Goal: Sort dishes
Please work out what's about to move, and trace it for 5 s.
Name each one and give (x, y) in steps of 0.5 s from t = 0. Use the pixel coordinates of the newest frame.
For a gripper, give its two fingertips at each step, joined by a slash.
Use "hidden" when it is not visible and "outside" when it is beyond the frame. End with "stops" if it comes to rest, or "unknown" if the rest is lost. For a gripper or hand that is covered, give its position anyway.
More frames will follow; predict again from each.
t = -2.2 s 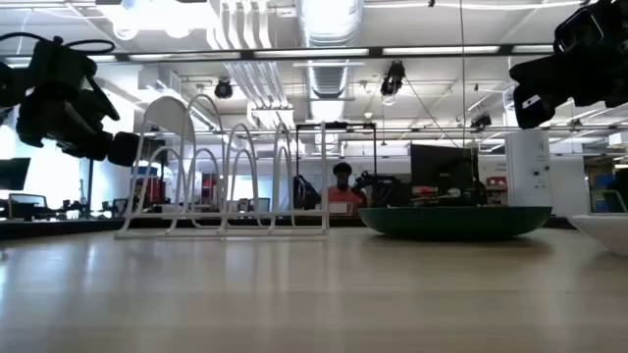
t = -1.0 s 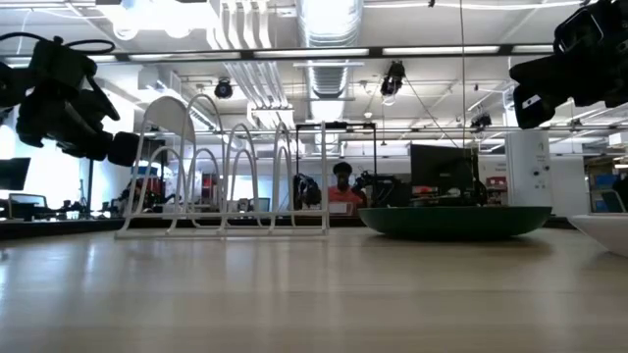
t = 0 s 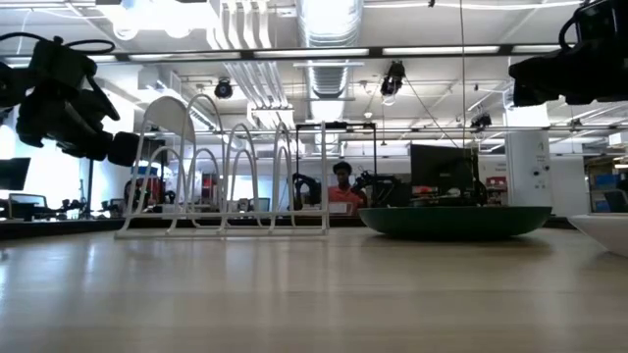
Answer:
robot's left gripper: (106, 157)/(106, 157) (106, 157)/(106, 157) (103, 156)/(103, 156) (84, 117)/(84, 117) (114, 93)/(114, 93) (142, 73)/(142, 73) outside outside outside outside outside
robot's right gripper: (512, 72)/(511, 72) (512, 72)/(511, 72) (511, 72)/(511, 72) (511, 72)/(510, 72) (511, 72)/(510, 72) (511, 72)/(510, 72) (512, 72)/(511, 72) (511, 70)/(511, 70) (512, 53)/(511, 54) (512, 46)/(512, 47) (497, 86)/(496, 87)

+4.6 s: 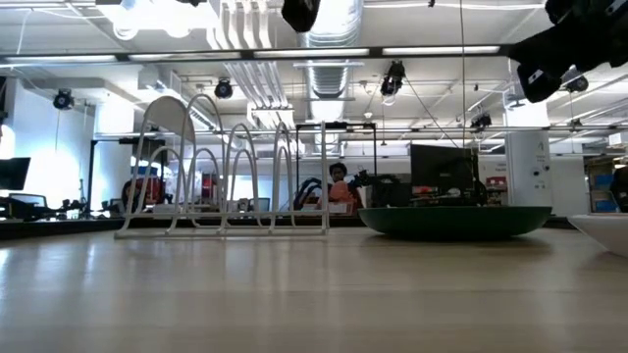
robot's left gripper: outside (422, 13)/(422, 13) outside (444, 93)/(444, 93) (429, 125)/(429, 125) (435, 119)/(435, 119) (432, 123)/(432, 123) (434, 174)/(434, 174) (441, 199)/(441, 199) (435, 208)/(435, 208) (432, 212)/(432, 212)
robot's right gripper: (509, 58)/(508, 59) (497, 97)/(497, 97) (502, 102)/(502, 102) (504, 82)/(503, 83) (510, 120)/(510, 120) (510, 134)/(510, 134) (514, 160)/(514, 160) (517, 184)/(518, 185) (518, 185)/(518, 185) (520, 186)/(520, 187) (522, 188)/(523, 188)

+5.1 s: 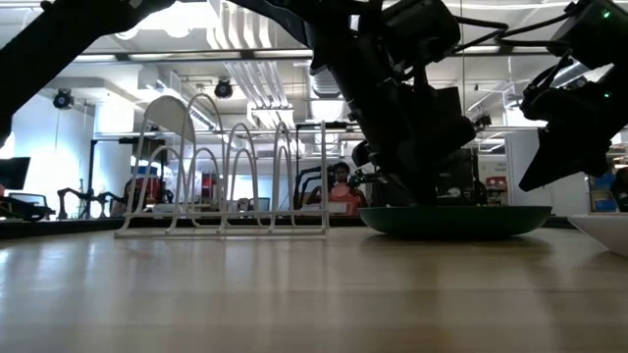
robot's left gripper: (433, 213)/(433, 213) (433, 218)/(433, 218) (439, 196)/(439, 196) (418, 162)/(418, 162) (390, 182)/(390, 182) (353, 172)/(353, 172) (348, 142)/(348, 142) (336, 103)/(336, 103) (369, 72)/(369, 72) (395, 123)/(395, 123) (421, 201)/(421, 201)

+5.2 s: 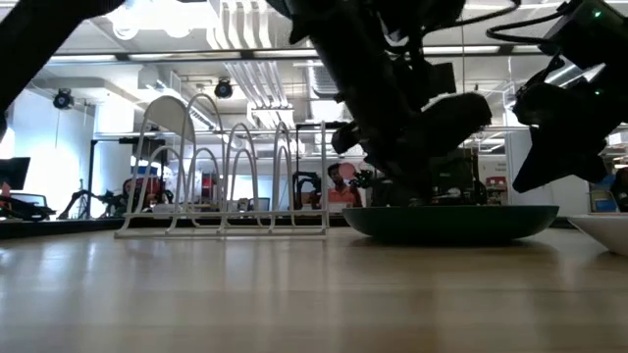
robot's left gripper: (426, 202)/(426, 202) (412, 173)/(412, 173) (371, 167)/(376, 167) (356, 188)/(374, 188) (348, 193)/(365, 193) (347, 206)/(364, 207) (359, 202)/(377, 201) (355, 206)/(373, 206) (352, 222)/(370, 222) (360, 230)/(378, 230) (362, 228)/(380, 229)
robot's right gripper: (515, 188)/(517, 190) (502, 177)/(507, 182) (519, 191)/(528, 196) (535, 196)/(545, 200) (547, 193)/(558, 197) (558, 206)/(569, 208) (560, 217)/(571, 218) (561, 218)/(572, 219) (557, 217)/(568, 218) stops

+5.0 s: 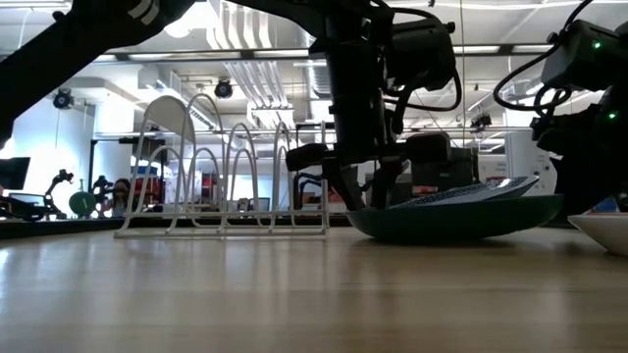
green plate: (454, 219) (460, 221) (465, 223) stops
robot's left gripper: (362, 228)/(380, 229) (372, 218)/(391, 217) (372, 217)/(391, 217) (374, 216)/(393, 216) (380, 215)/(398, 214) (386, 214)/(404, 213) (386, 208)/(404, 207) (373, 205)/(398, 204) (374, 221)/(408, 220) (382, 220)/(417, 218) (383, 217)/(418, 215)
robot's right gripper: (555, 216)/(566, 218) (555, 215)/(565, 217) (549, 206)/(554, 207) (552, 212)/(555, 212) stops

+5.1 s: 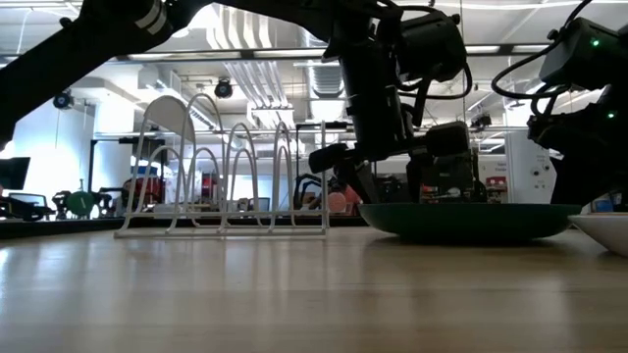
robot's left gripper: (383, 215)/(417, 213) (381, 211)/(415, 209) (384, 190)/(417, 187) (386, 186)/(419, 183) (386, 185)/(419, 181) (382, 183)/(414, 181) (381, 184)/(413, 183) (370, 195)/(403, 193) (360, 215)/(394, 215) (379, 227)/(414, 225) (389, 213)/(423, 209)

